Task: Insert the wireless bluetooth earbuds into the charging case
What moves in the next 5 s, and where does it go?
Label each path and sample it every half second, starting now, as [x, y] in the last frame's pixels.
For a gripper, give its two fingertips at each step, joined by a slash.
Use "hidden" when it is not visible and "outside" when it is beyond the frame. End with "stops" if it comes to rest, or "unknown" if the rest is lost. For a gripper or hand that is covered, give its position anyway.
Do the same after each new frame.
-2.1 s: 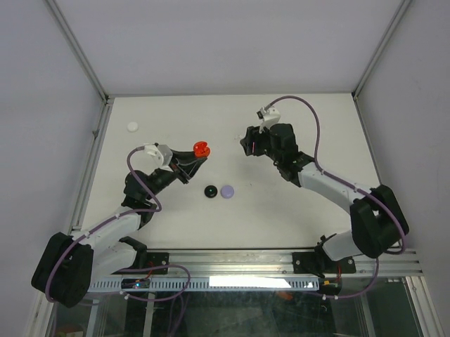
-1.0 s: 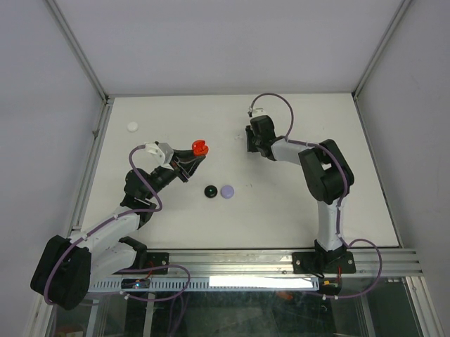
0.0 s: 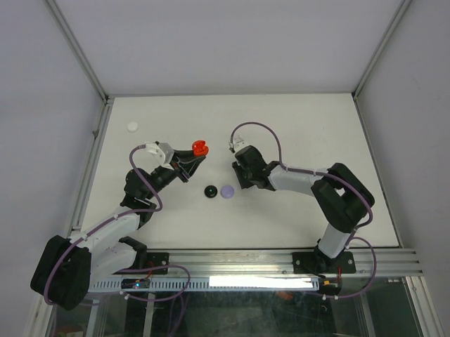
robot's right gripper: [241, 181]/[245, 179] [247, 182]/[254, 179] [256, 176]/[262, 173] [254, 173]/[260, 171] [255, 179]/[261, 177] [251, 174]/[257, 173] [250, 171]/[256, 170] [244, 169]/[250, 167] [242, 172]/[248, 170] [243, 171]/[246, 170] [245, 167]/[247, 166]

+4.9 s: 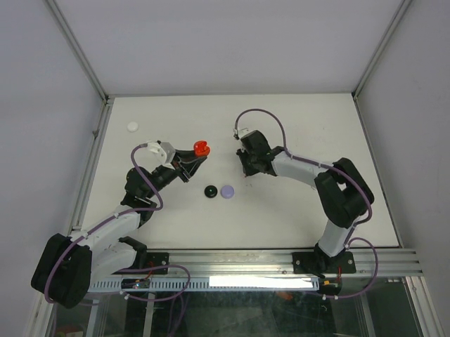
red charging case: [202, 148] [206, 152] [209, 156] hidden [210, 156] stops
robot's left gripper: [202, 152]/[205, 155] [206, 155]/[209, 159] [210, 160]/[213, 164] stops
robot's right gripper: [245, 170]/[248, 169] [239, 153]/[242, 151] [224, 147]/[226, 144] [209, 153]/[211, 149] [205, 156]/[207, 153] [205, 154]/[207, 151] [206, 153]/[208, 150] [205, 155]/[206, 152] [206, 156]/[208, 153] stops

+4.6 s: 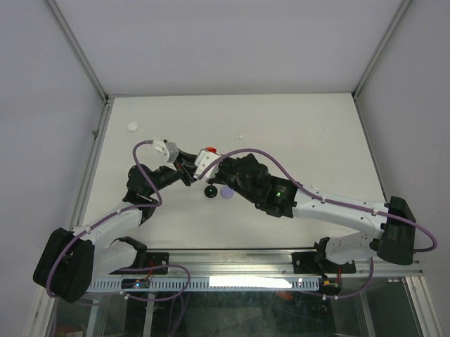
robot's right gripper: [207, 158]/[209, 155] [204, 160]/[208, 154] [204, 162]/[214, 147] [212, 155]/[225, 139] [216, 156]/[229, 141] [219, 151]/[233, 137] [214, 156]/[227, 142] [211, 160]/[223, 144] [207, 159]/[220, 144] [208, 155]/[223, 136] [208, 167]/[218, 147]

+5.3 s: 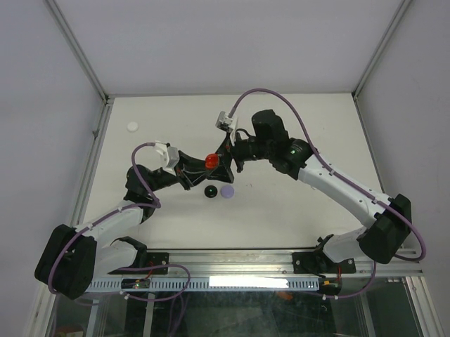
red charging case: [212, 161] [215, 160] [218, 165] [220, 171] [224, 173] stops
robot's left gripper: [215, 165]/[216, 169] [216, 164]/[217, 168] [219, 164]/[221, 165] [221, 175]/[224, 175] [218, 178]/[226, 176] [193, 166]/[204, 164] [144, 140]/[160, 133] [125, 135]/[139, 126] [125, 131]/[137, 125] [131, 133]/[141, 130] [151, 132]/[162, 133]
robot's right gripper: [207, 177]/[213, 157] [215, 177]/[221, 155] [241, 171]/[259, 154] [251, 171]/[271, 157] [252, 172]/[273, 158] [252, 172]/[273, 158] [252, 172]/[273, 158] [252, 173]/[273, 159] [252, 173]/[272, 160] [251, 174]/[272, 160] [248, 178]/[268, 164]

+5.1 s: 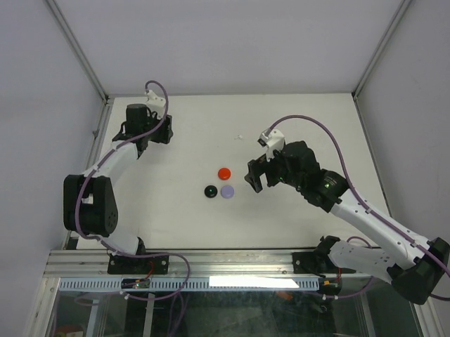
white charging case: hidden hidden hidden [220, 171] [223, 173] [226, 171] [229, 166] [231, 165] [234, 163] stops
robot's left gripper: [161, 130]/[172, 134] [186, 140]/[194, 149] [211, 156]/[216, 169] [224, 164]/[227, 178] [226, 165]/[228, 179] [226, 165]/[228, 181] [222, 157]/[230, 181] [223, 156]/[236, 176] [232, 161]/[238, 174] [235, 163]/[238, 172] [238, 165]/[239, 170]
robot's right gripper: [246, 177]/[265, 163] [241, 173]/[260, 160] [232, 167]/[248, 156] [223, 167]/[233, 159] [221, 171]/[227, 166] [223, 171]/[225, 169] [231, 163]/[233, 161] [238, 160]/[240, 158] stops

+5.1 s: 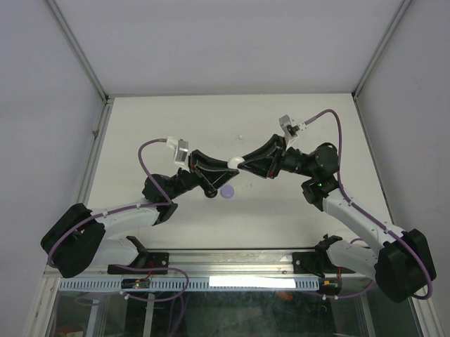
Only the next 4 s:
white charging case: [235, 164] [236, 165] [237, 171] [238, 172] [237, 172] [237, 172] [235, 175] [234, 181] [227, 170]
robot's left gripper: [238, 166]/[239, 170] [237, 168]/[238, 171] [238, 174]/[239, 177] [240, 175]/[241, 179] [242, 172]/[243, 178] [243, 173]/[243, 177] [241, 177]/[242, 182] [239, 185]/[239, 190] [231, 172]/[233, 177]
robot's right gripper: [238, 162]/[238, 159] [238, 167]/[238, 159] [237, 169]/[238, 160] [237, 170]/[237, 167] [237, 169]/[237, 165] [235, 169]/[235, 166] [235, 174]/[235, 168] [235, 172]/[236, 165] [234, 160]/[240, 150]

